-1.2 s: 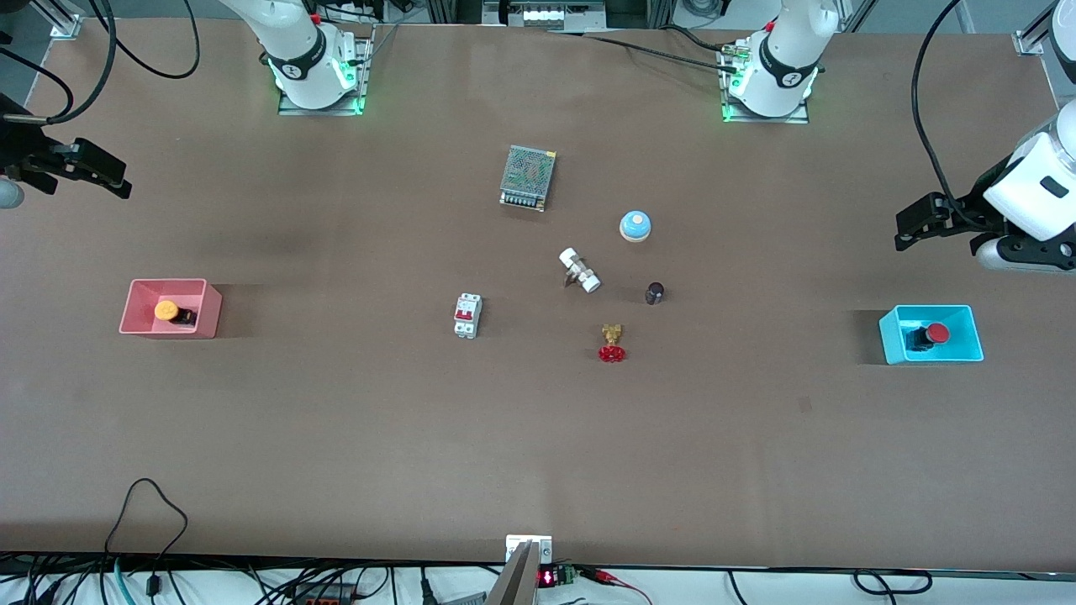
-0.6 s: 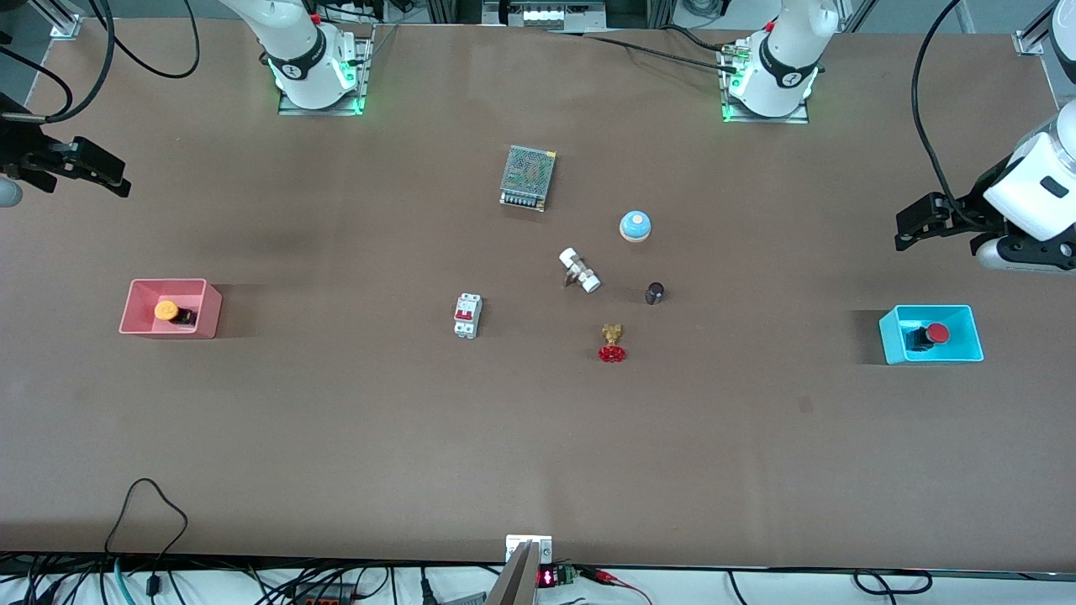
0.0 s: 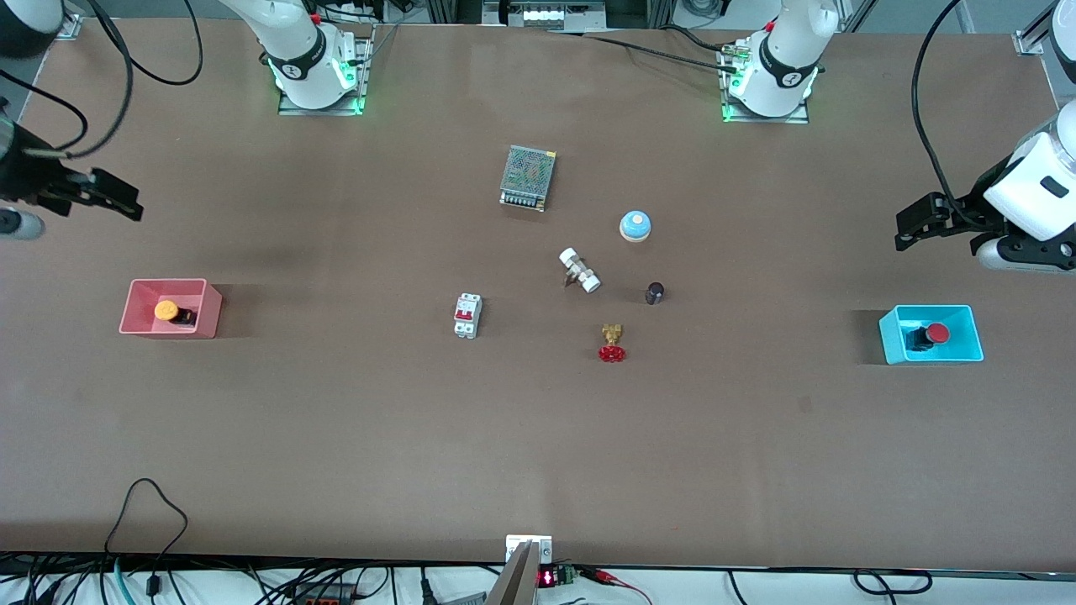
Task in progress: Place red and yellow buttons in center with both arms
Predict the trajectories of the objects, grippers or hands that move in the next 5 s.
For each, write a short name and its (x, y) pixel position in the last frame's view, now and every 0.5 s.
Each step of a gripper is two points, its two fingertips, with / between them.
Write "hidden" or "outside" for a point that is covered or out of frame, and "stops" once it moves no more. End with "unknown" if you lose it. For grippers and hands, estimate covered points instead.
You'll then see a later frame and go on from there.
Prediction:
red push button: (930, 336) (930, 336) (930, 336) (930, 336) (930, 336) (930, 336) (930, 336) (933, 336) (959, 332) (882, 325) (760, 315)
robot's left gripper: (900, 244)/(969, 249) (899, 250)/(966, 250) (902, 263)/(964, 259) (944, 308)/(1002, 302) (947, 344)/(997, 345) (921, 341)/(963, 343) (912, 337)/(935, 338) (920, 341)/(937, 343) (969, 331)/(989, 333) (875, 332)/(894, 334) (746, 318)/(763, 317)
robot's right gripper: (70, 210)/(136, 214) (99, 240)/(159, 245) (108, 277)/(163, 284) (123, 297)/(173, 300) (140, 311)/(188, 311) (142, 312)/(188, 311) (139, 312)/(185, 309) (146, 311)/(187, 309) (149, 312)/(185, 310) (157, 312)/(181, 311) (161, 313)/(180, 311)

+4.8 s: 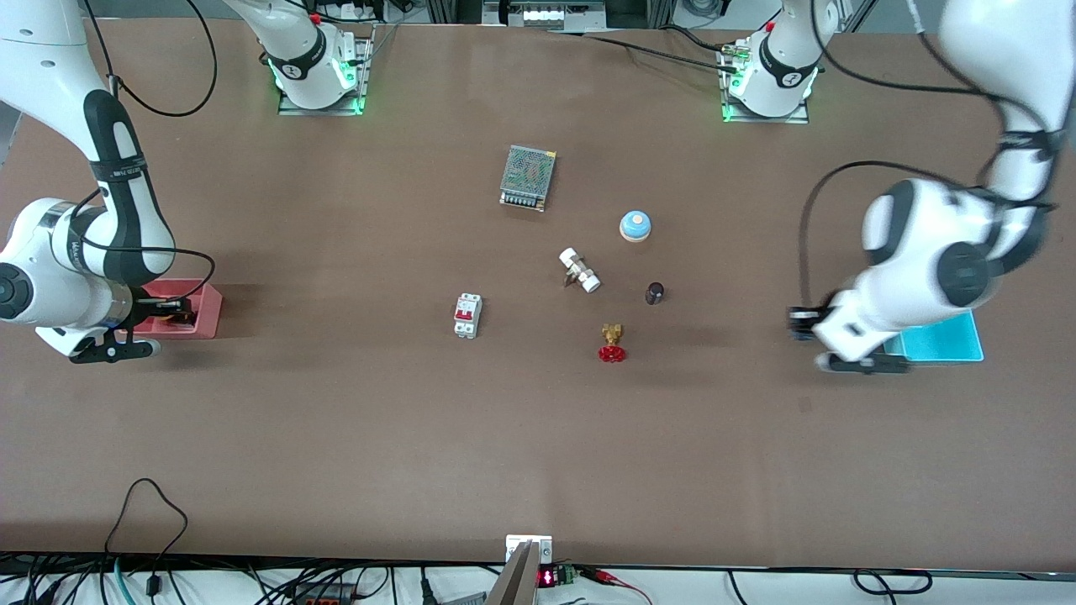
yellow push button: (173, 313) (169, 313) (242, 317) (316, 320) (372, 327) (383, 329) stops
red push button: (807, 321) (711, 309) (706, 308) stops
robot's left gripper: (796, 326)/(814, 327) (709, 313)/(725, 312) (691, 308)/(706, 306) (688, 311)/(724, 307) (713, 314)/(761, 306) (792, 296)/(854, 297) (879, 248)/(952, 254) (901, 247)/(974, 258) (905, 222)/(977, 230) (890, 220)/(959, 229) (889, 220)/(958, 229)
robot's right gripper: (161, 312)/(180, 311) (152, 312)/(171, 310) (135, 305)/(156, 304) (286, 315)/(305, 318) (357, 321)/(374, 327) (375, 325)/(392, 332) (338, 323)/(383, 344) (234, 304)/(284, 323) (97, 279)/(156, 288) (46, 240)/(111, 242) (51, 223)/(116, 225)

